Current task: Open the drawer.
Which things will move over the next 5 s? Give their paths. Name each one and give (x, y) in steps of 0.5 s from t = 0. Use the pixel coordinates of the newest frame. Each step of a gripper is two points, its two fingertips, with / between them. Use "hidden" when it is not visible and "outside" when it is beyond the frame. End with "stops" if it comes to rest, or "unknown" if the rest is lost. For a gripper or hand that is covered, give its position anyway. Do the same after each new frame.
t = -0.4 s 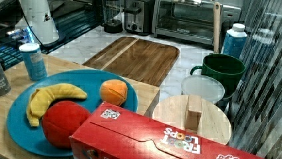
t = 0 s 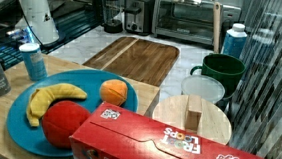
black robot gripper: outside outside (113, 11)/(130, 9) (114, 18)/(131, 16) (115, 32)/(132, 26) (117, 45)/(133, 37) (118, 61)/(133, 51) (111, 75)/(126, 65) (103, 81)/(119, 70) (98, 84)/(115, 73) (100, 84)/(116, 74)

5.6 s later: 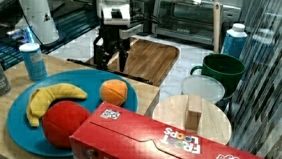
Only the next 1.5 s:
wooden drawer with black handle: (83, 94) (97, 81) (108, 72) (114, 67)
black robot gripper: (104, 82)/(122, 72) (116, 69)/(131, 61) (126, 59)/(138, 52) (132, 55)/(143, 48)

